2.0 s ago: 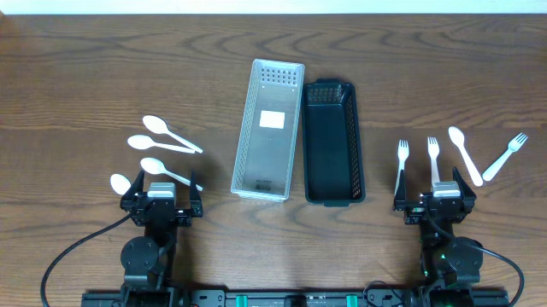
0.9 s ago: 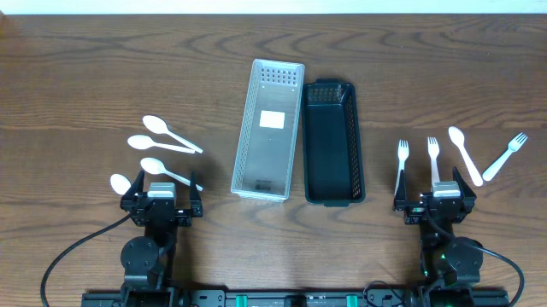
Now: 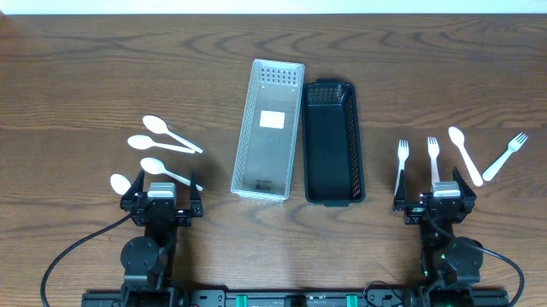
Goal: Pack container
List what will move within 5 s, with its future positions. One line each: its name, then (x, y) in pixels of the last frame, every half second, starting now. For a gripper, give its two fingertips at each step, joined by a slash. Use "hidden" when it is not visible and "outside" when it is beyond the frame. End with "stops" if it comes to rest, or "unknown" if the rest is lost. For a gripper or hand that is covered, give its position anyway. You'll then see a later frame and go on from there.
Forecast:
robot's left gripper: (143, 173)/(190, 174) (146, 179)/(191, 177) (144, 177)/(190, 170) (164, 161)/(199, 155) (197, 168)/(205, 166) (221, 171)/(228, 171) (234, 185)/(241, 185) (210, 170)/(232, 169) (162, 159)/(207, 155) (160, 164)/(205, 160) (160, 164)/(205, 160)
robot's right gripper: (403, 171)/(453, 169) (397, 170)/(444, 168) (402, 153)/(449, 155) (391, 141)/(420, 143) (383, 158)/(396, 159) (362, 161)/(376, 161) (358, 160)/(372, 159) (372, 151)/(399, 152) (412, 130)/(456, 138) (399, 145)/(438, 154) (384, 149)/(422, 156)

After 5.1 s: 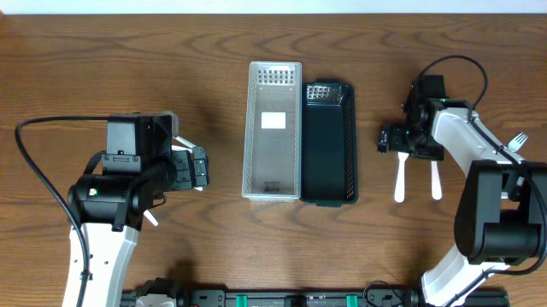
white plastic fork: (401, 171) (401, 171) (401, 171) (399, 171) (383, 167) (358, 162) (333, 157) (329, 158) stops
robot's right gripper: (382, 146)/(420, 153) (382, 148)/(415, 154) (390, 149)/(408, 152) (394, 150)/(404, 152) (395, 140)/(404, 141) (339, 100)/(347, 99) (326, 134)/(334, 133) (320, 127)/(339, 125) (434, 76)/(486, 85) (420, 134)/(461, 141) (418, 140)/(458, 147)

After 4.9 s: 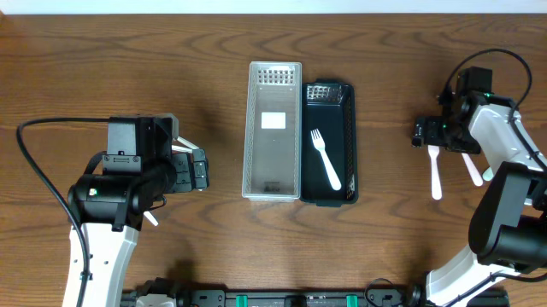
white plastic fork: (435, 168) (435, 168) (435, 168) (429, 167) (416, 126) (351, 121) (337, 142) (338, 153) stops
robot's right gripper: (417, 140)/(456, 146) (413, 147)/(451, 154) (421, 149)/(444, 153) (425, 148)/(433, 150) (413, 110)/(421, 111) (335, 86)/(344, 86) (324, 135)/(335, 133) (328, 94)/(359, 90) (462, 87)/(508, 90) (457, 132)/(498, 132) (448, 141)/(486, 140)

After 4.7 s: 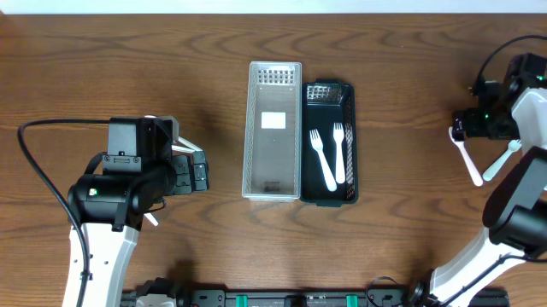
white plastic spoon: (465, 155) (465, 155) (465, 155) (459, 149) (455, 145) (456, 145) (456, 146) (455, 146) (451, 152) (408, 114) (363, 126)
robot's right gripper: (454, 135)/(495, 134) (445, 143)/(482, 143) (447, 142)/(468, 141) (452, 141)/(463, 141) (453, 141)/(463, 140) (448, 133)/(472, 134) (450, 125)/(472, 129) (452, 125)/(464, 128) (448, 132)/(459, 134) (412, 76)/(425, 76) (325, 105)/(337, 104)

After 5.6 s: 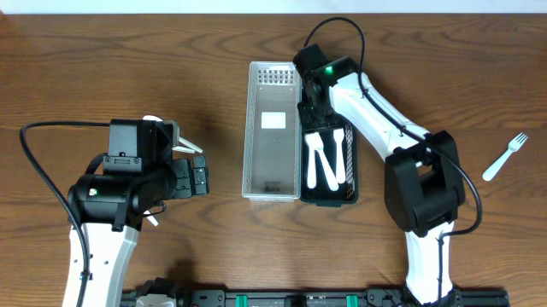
pale mint plastic fork: (505, 157) (505, 157) (505, 157) (505, 157) (502, 155) (498, 152) (487, 135) (415, 83) (345, 110) (327, 134) (325, 138)
robot's left gripper: (160, 175)/(205, 172) (160, 175)/(205, 172) (160, 175)/(205, 172) (160, 176)/(205, 173) (160, 176)/(205, 173) (160, 176)/(205, 173) (160, 176)/(205, 173) (160, 176)/(205, 173) (160, 176)/(205, 173) (160, 177)/(205, 173) (99, 193)/(144, 165)
robot's right gripper: (311, 126)/(325, 124) (431, 41)/(462, 57) (524, 102)/outside (496, 134)/(521, 162) (493, 142)/(510, 160) (499, 150)/(503, 154) (494, 147)/(495, 148) (403, 65)/(404, 65) (336, 106)/(337, 106) (315, 122)/(330, 121) (368, 83)/(392, 86)

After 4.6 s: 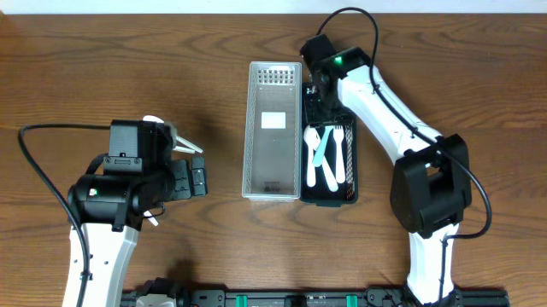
white plastic spoon: (134, 200) (134, 200) (134, 200) (134, 200) (134, 200) (134, 200) (135, 200) (181, 177) (232, 164) (258, 159) (263, 154)
robot's left gripper: (157, 180)/(202, 174) (88, 199)/(129, 165) (104, 213)/(135, 181) (120, 218)/(148, 188) (119, 212)/(144, 185) (129, 200)/(134, 195) (132, 200)/(133, 200) (164, 169)/(165, 169) (247, 145)/(248, 145) (264, 132)/(265, 133) (270, 128)/(271, 128)
robot's right gripper: (318, 122)/(333, 121) (387, 77)/(415, 81) (414, 86)/(442, 91) (414, 87)/(442, 92) (414, 88)/(442, 92) (414, 88)/(442, 93) (413, 88)/(443, 92) (413, 80)/(443, 85) (422, 77)/(453, 83) stops

